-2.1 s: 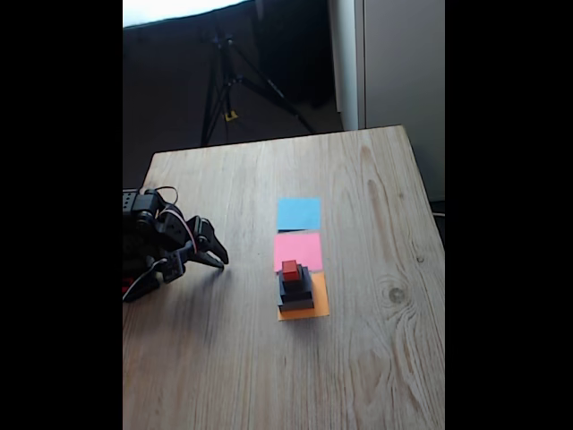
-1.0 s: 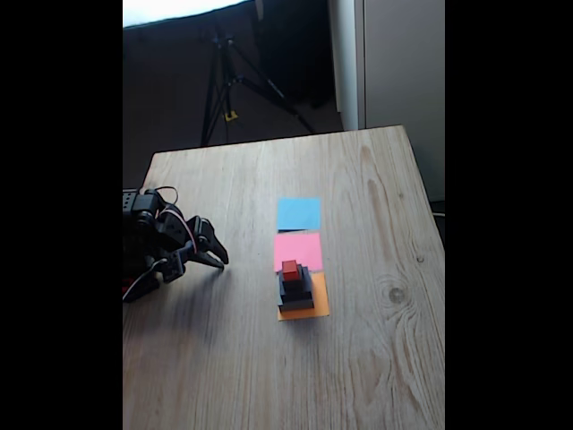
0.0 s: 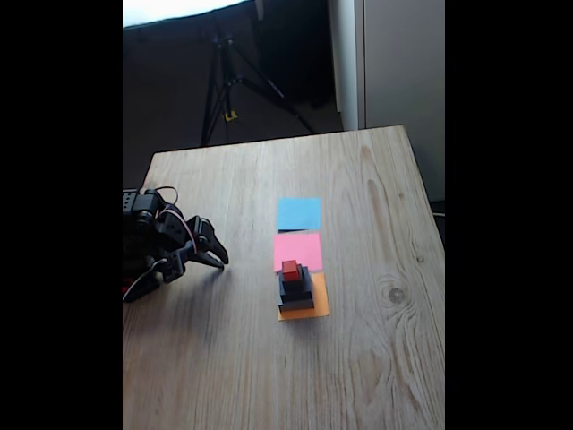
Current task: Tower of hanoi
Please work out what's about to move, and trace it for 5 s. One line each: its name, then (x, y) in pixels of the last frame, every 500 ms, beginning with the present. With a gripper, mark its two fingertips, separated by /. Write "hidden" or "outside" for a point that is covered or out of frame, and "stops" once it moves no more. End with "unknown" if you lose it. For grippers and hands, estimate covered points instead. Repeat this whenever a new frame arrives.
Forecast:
black robot gripper: (223, 267)/(227, 262) (223, 267)/(227, 262) (224, 265)/(228, 262) (224, 263)/(228, 260) (229, 252)/(234, 244) (249, 225)/(254, 211) (258, 226)/(267, 202) (261, 257)/(273, 227) (272, 277)/(283, 245) (281, 282)/(292, 252) (284, 283)/(294, 255)

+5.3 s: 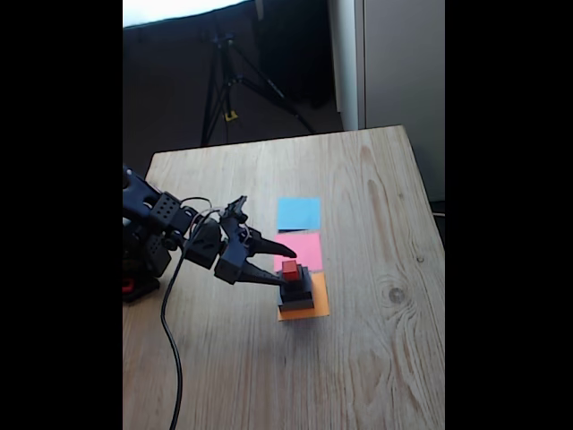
small red cube: (290, 271) (290, 271) (290, 269) (290, 268) (283, 245) (242, 188) (231, 183) (239, 198) (280, 236) (282, 241) (283, 247)
black robot gripper: (286, 283)/(295, 256) (289, 281)/(295, 258) (289, 279)/(295, 261) (289, 277)/(294, 261) (282, 255)/(286, 238) (241, 198)/(244, 181) (231, 192)/(234, 176) (239, 206)/(242, 191) (280, 244)/(283, 230) (282, 249)/(283, 236) (284, 255)/(284, 241)

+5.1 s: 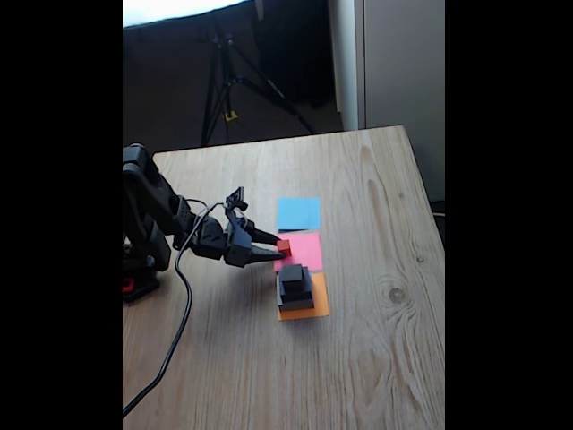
black robot gripper: (285, 256)/(284, 242) (294, 256)/(293, 242) (294, 257)/(293, 243) (293, 244)/(291, 227) (290, 233)/(289, 220) (283, 230)/(283, 224) (234, 211)/(235, 204) (249, 233)/(254, 219) (264, 256)/(272, 233) (277, 274)/(287, 245) (282, 280)/(292, 245)

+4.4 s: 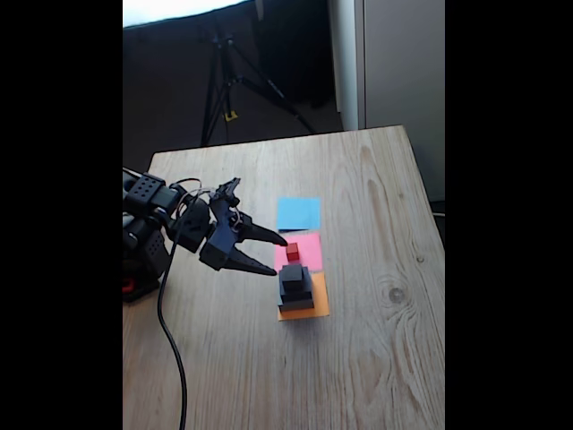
small black cube: (293, 278) (293, 278) (293, 278) (293, 278) (293, 278) (293, 277) (294, 276) (294, 276) (294, 276) (294, 264) (286, 231)
black robot gripper: (276, 273)/(286, 245) (281, 279)/(291, 245) (286, 284)/(295, 246) (287, 287)/(296, 249) (291, 287)/(297, 250) (292, 286)/(298, 253) (292, 285)/(299, 259) (292, 285)/(298, 264) (292, 285)/(298, 265) (293, 273)/(297, 254) (286, 240)/(290, 221)

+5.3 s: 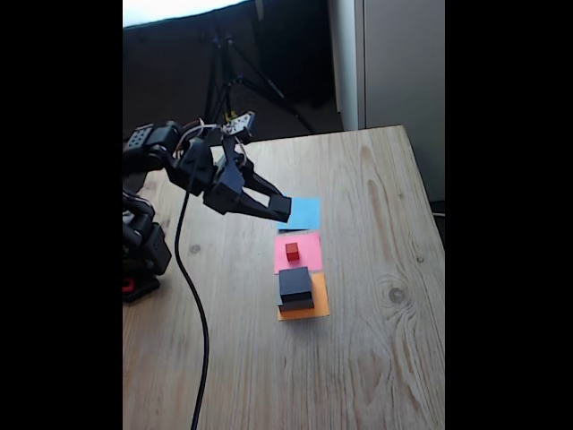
small black cube: (279, 208) (240, 162) (226, 146) (252, 172) (278, 198) (289, 206) (290, 210) stops
black robot gripper: (280, 218)/(284, 198) (241, 171)/(242, 154) (228, 153)/(228, 138) (256, 179)/(253, 165) (284, 204)/(278, 192) (294, 212)/(289, 200) (295, 215)/(290, 203) (293, 215)/(288, 203) (286, 209)/(282, 201) (280, 203)/(277, 198) (245, 168)/(244, 163)

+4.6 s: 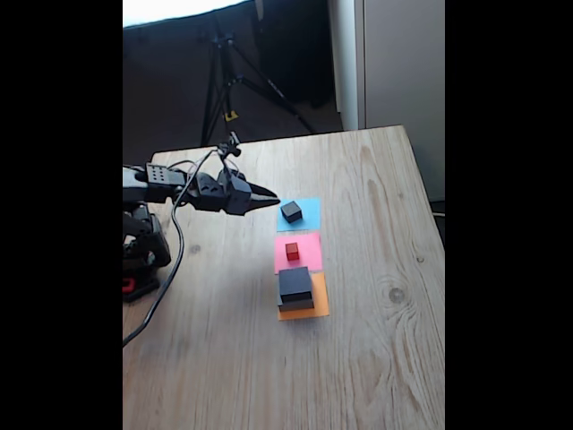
black robot gripper: (279, 202)/(277, 196) (236, 159)/(235, 155) (206, 167)/(207, 159) (241, 202)/(241, 187) (276, 236)/(276, 216) (277, 244)/(276, 223) (281, 250)/(279, 229) (290, 251)/(288, 230) (295, 254)/(293, 232) (293, 258)/(292, 237) (295, 259)/(294, 240)

